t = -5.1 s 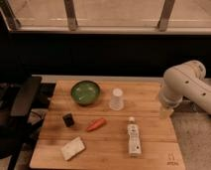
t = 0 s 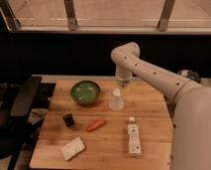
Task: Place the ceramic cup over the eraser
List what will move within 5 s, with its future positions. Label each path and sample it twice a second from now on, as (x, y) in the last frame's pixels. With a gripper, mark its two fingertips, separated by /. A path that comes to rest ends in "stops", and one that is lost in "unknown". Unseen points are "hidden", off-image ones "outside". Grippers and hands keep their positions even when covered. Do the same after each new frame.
robot's right gripper: (123, 102)/(118, 88) (121, 101)/(115, 87) (119, 102)/(112, 88) (118, 103)/(112, 89) (116, 103)/(111, 90) (119, 104)/(111, 88) (121, 105)/(114, 89) (119, 105)/(112, 89) (117, 105)/(110, 89) (116, 105)/(110, 89) (114, 104)/(109, 91)

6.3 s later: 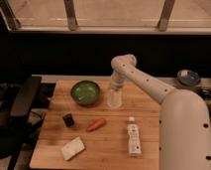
white cup: (115, 98) (115, 96) (115, 94) (116, 93) (116, 91) (116, 90) (116, 88) (117, 87) (114, 87) (109, 88) (104, 89)
robot's right gripper: (113, 103)/(108, 91) (111, 99)/(109, 93) (109, 95)/(109, 94) (109, 92)/(108, 91) (108, 90)/(107, 89) (108, 87)/(107, 86) (110, 87)/(110, 86) (109, 87)/(108, 86) (107, 86)/(106, 85) (105, 86)/(104, 85) (100, 86)/(99, 85)

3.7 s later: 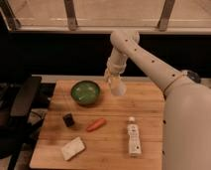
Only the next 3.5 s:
white cup: (117, 86) (112, 87) (107, 88) (102, 90) (97, 91) (92, 92) (86, 93) (81, 95)
robot's right gripper: (109, 87)/(108, 86) (106, 86)/(106, 85) (104, 86)/(103, 85) (100, 87)/(99, 86) (93, 88)/(92, 87) (87, 89)/(86, 88) (80, 91)/(79, 91) (72, 96)/(70, 95)

